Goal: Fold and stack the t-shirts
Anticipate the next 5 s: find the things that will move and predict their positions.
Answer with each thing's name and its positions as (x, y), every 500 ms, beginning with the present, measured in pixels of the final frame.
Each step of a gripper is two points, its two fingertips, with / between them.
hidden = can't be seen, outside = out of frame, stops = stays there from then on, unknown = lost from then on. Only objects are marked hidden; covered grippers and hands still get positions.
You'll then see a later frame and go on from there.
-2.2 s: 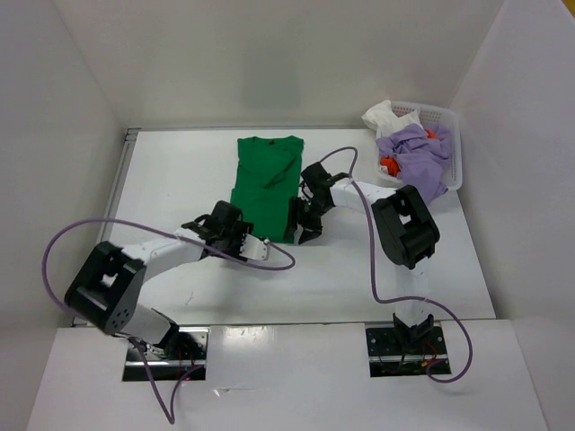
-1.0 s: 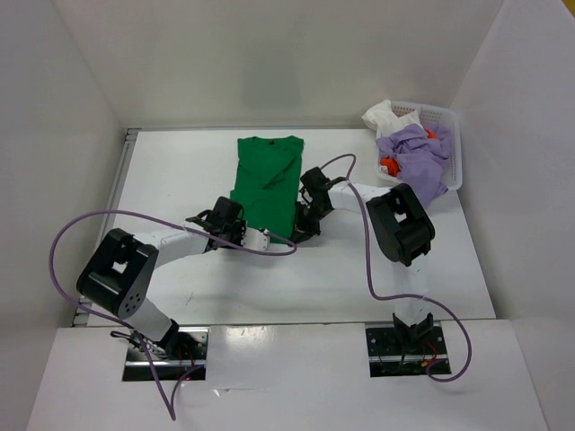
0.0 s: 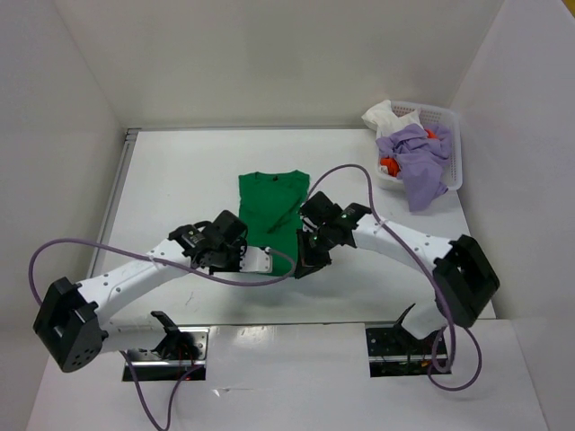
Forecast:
green t-shirt: (271, 223) (279, 232) (280, 231) (281, 225) (284, 216) (288, 212) (289, 210) (289, 209) (290, 207) (288, 205) (279, 202)
robot's left gripper: (227, 262)/(227, 262) (234, 240)/(234, 240) (251, 210)/(251, 210) (260, 192)/(260, 192) (266, 179)/(266, 179) (276, 170)/(277, 171) (255, 151)/(269, 165) (261, 178)/(275, 192) (255, 188)/(271, 200) (266, 204)/(270, 207) (254, 201)/(254, 201)
robot's right gripper: (296, 276)/(296, 276) (298, 283)/(298, 283) (309, 241)/(309, 241) (316, 227)/(316, 227) (317, 213)/(317, 213) (324, 205)/(325, 205) (329, 186)/(332, 187) (318, 209)/(318, 209) (319, 202)/(319, 202) (322, 198)/(322, 198) (335, 169)/(335, 169)

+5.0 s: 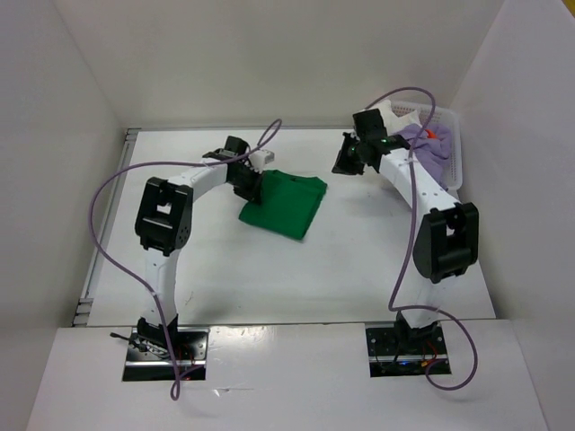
green t-shirt: (284, 204) (200, 177) (169, 161) (155, 154) stops
purple t-shirt: (419, 162) (419, 162) (419, 162) (419, 162) (419, 162) (419, 162) (419, 162) (404, 165) (365, 175) (326, 185) (243, 212)
robot's left gripper: (258, 203)/(258, 203) (177, 184)/(177, 184) (146, 167)/(146, 167) (128, 152)/(128, 152) (111, 155)/(133, 157) (116, 109)/(142, 113) (244, 89)/(259, 114) (244, 89)/(260, 114) (231, 68)/(254, 98) (147, 40)/(194, 81) (265, 153)/(275, 178)
robot's right gripper: (334, 170)/(334, 170) (351, 164)/(351, 164) (358, 157)/(358, 157) (356, 154)/(356, 154) (348, 155)/(349, 155) (357, 147)/(382, 157) (406, 161)/(429, 173) (428, 161)/(428, 161) (463, 67)/(463, 67) (308, 82)/(308, 82) (305, 134)/(314, 134)

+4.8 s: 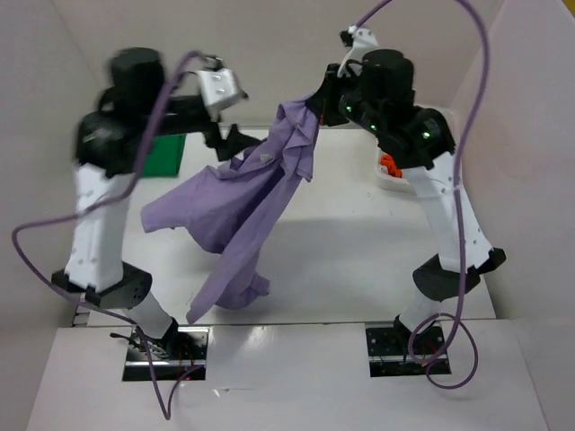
purple t-shirt: (241, 205) (247, 228) (247, 226) (247, 226) (247, 226) (247, 226) (259, 223) (252, 187) (279, 197) (267, 172) (276, 157)
robot's left gripper: (251, 101)/(262, 141) (230, 185)/(249, 207) (204, 247)/(217, 273) (198, 261)/(203, 284) (198, 277)/(199, 281) (199, 274)/(199, 274) (200, 242)/(200, 242) (152, 124)/(152, 124) (171, 230)/(171, 230) (146, 61)/(146, 61) (173, 168)/(173, 168)
robot's right gripper: (308, 101)/(308, 101) (328, 173)/(348, 177) (311, 198)/(328, 202) (304, 203)/(320, 207) (304, 207)/(317, 210) (311, 212)/(311, 212) (342, 181)/(342, 181) (401, 110)/(401, 110) (363, 248)/(363, 248) (392, 35)/(392, 35) (368, 177)/(368, 177)

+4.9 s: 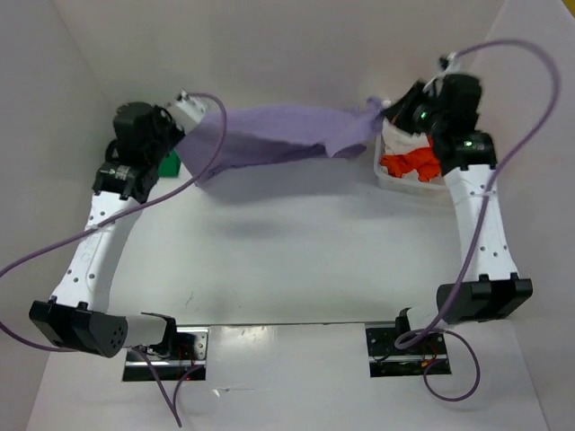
purple t-shirt: (274, 139) (283, 207) (269, 140) (281, 134) (265, 141) (268, 208) (279, 233) (282, 221) (281, 225) (280, 234) (281, 235)
robot's left gripper: (165, 121)/(165, 121) (172, 241)/(172, 241) (158, 72)/(158, 72) (152, 90)/(152, 90) (63, 73)/(63, 73) (18, 107)/(18, 107) (123, 151)/(123, 151) (164, 164)/(164, 164) (158, 161)/(158, 161) (155, 179)/(155, 179) (157, 218)/(157, 218)
robot's right gripper: (383, 111)/(383, 111) (356, 244)/(356, 244) (378, 67)/(378, 67) (399, 44)/(399, 44) (447, 64)/(447, 64) (499, 87)/(499, 87) (408, 79)/(408, 79) (360, 107)/(360, 107) (351, 142)/(351, 142) (354, 185)/(354, 185) (352, 209)/(352, 209)

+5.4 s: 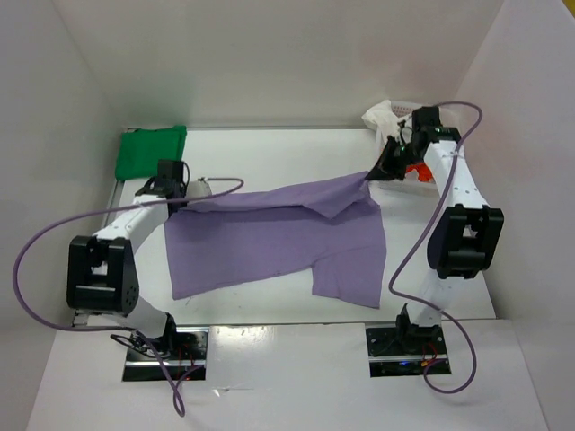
purple t-shirt: (282, 235) (279, 223) (279, 225) (280, 230) (280, 231) (280, 231) (280, 231) (278, 230) stops
robot's left gripper: (155, 200)/(155, 200) (159, 165)/(159, 165) (160, 175)/(160, 175) (160, 194)/(160, 194) (161, 209)/(161, 209) (153, 206)/(161, 225) (155, 184)/(170, 200) (164, 199)/(172, 206) (176, 196)/(176, 196) (180, 169)/(184, 173) (210, 158)/(221, 174)
robot's right gripper: (366, 178)/(366, 178) (350, 134)/(350, 134) (351, 145)/(351, 145) (352, 188)/(352, 188) (361, 189)/(361, 189) (360, 198)/(368, 203) (372, 217)/(381, 222) (369, 224)/(385, 233) (380, 238)/(380, 238) (380, 227)/(390, 232) (349, 214)/(364, 218)

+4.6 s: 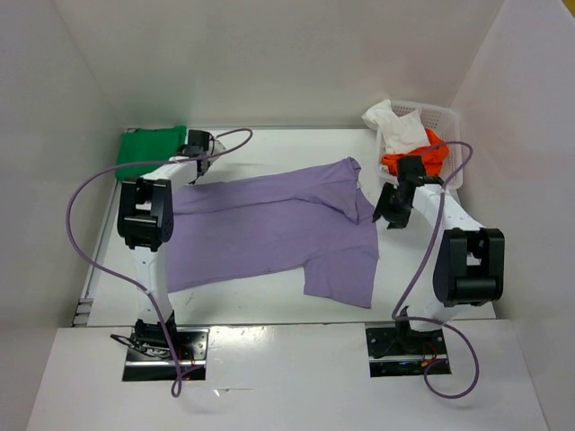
robot's left gripper: (179, 171)/(184, 176) (215, 159)/(226, 175) (221, 165)/(231, 182) (221, 169)/(230, 186) (219, 175)/(228, 192) (218, 180)/(227, 197) stops
robot's right gripper: (374, 221)/(386, 226) (349, 215)/(363, 219) (348, 203)/(348, 203) (333, 171)/(333, 171) (323, 138)/(334, 144) (324, 179)/(333, 182) (322, 177)/(330, 181) (323, 171)/(333, 176) (324, 176)/(331, 179) (325, 183)/(325, 183) (321, 185)/(321, 185)

